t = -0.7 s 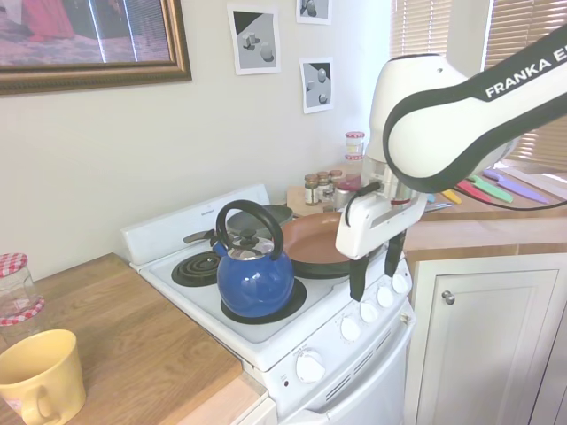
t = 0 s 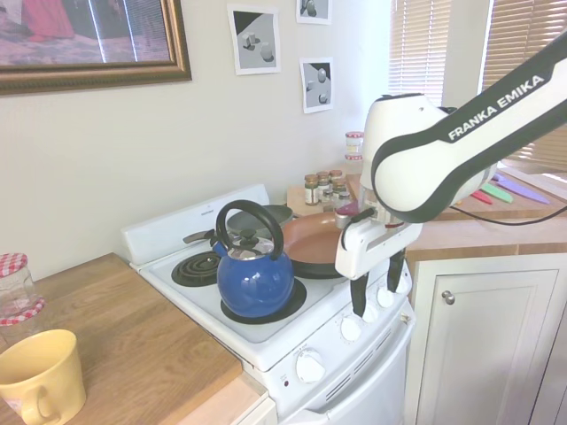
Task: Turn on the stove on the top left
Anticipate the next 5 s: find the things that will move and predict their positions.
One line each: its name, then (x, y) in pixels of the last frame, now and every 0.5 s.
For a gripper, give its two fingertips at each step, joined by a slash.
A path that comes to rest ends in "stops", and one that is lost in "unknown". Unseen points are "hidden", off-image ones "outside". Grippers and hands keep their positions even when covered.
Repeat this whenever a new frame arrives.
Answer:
gripper: (389, 288)/(363, 308) (388, 303)/(364, 322) (384, 296)/(369, 307) (380, 301)/(377, 302) (376, 299)/(376, 299) (374, 300)/(374, 300) (370, 306)/(370, 306) (368, 309)/(368, 309) (369, 314)/(369, 314) (372, 317)/(372, 317) (373, 322)/(373, 322)

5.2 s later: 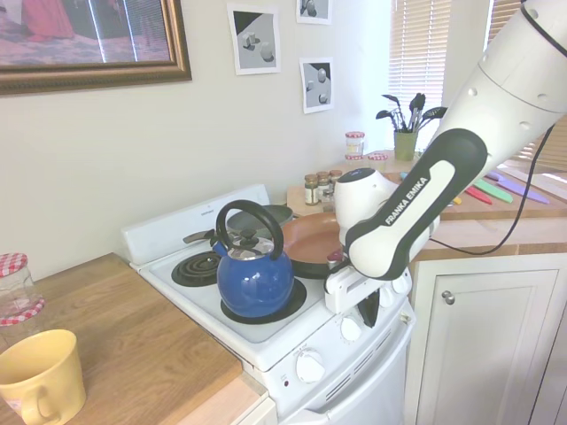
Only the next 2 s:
gripper: (371, 323)/(371, 323) (365, 316)/(365, 316) (369, 299)/(369, 299) (380, 277)/(371, 281) (389, 274)/(369, 286)

